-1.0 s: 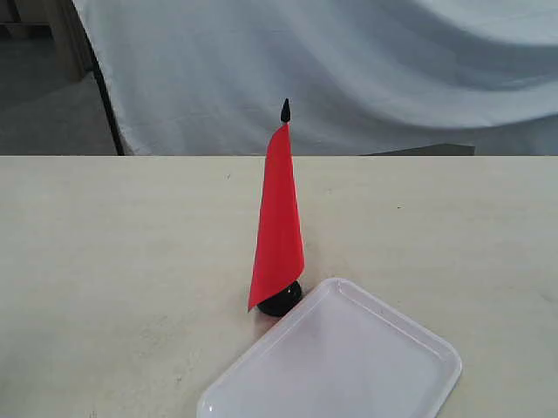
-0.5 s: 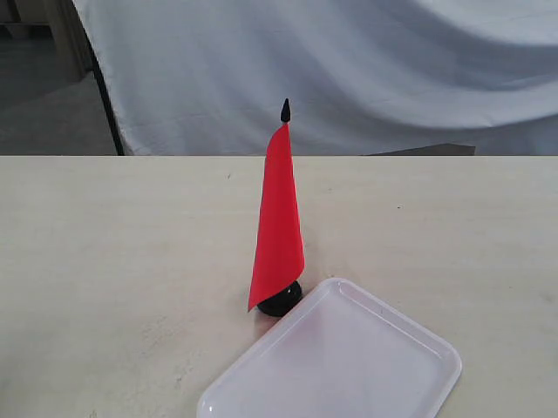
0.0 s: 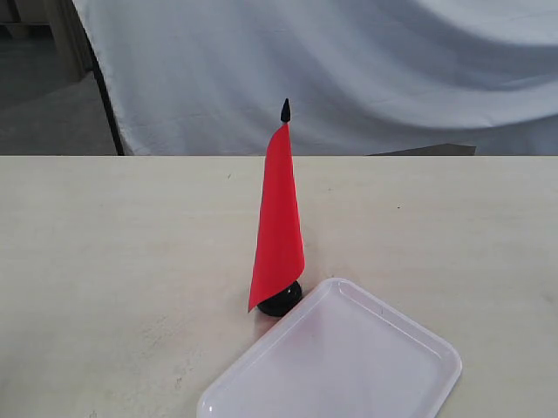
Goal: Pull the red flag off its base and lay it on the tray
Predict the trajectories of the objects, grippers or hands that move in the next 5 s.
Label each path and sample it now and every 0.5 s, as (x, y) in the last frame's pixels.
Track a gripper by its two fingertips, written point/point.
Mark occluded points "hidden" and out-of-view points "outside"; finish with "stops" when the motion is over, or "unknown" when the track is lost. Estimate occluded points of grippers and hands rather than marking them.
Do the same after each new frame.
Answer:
red flag: (278, 218) (278, 218) (278, 218) (278, 218) (278, 213) (278, 208) (277, 202) (287, 178) (333, 190) (335, 333) (341, 366)
robot's right gripper: outside outside (436, 168)/(436, 168) (345, 243)/(345, 243) (313, 278)/(352, 235) (264, 280)/(307, 226) (246, 236)/(281, 208) (261, 163)/(264, 161) (370, 199)/(371, 195) (368, 332)/(366, 328) (376, 383)/(344, 317)

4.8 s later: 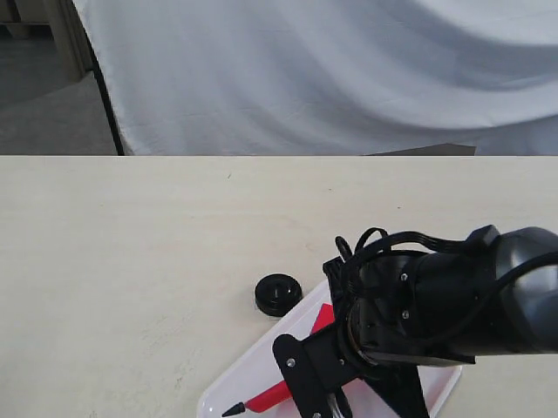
red flag: (336, 366) (349, 368) stops
robot's right gripper: (362, 347)/(358, 338) (371, 370)/(343, 299) (358, 308)/(354, 259) (450, 232)/(451, 232) outside outside outside outside outside stops

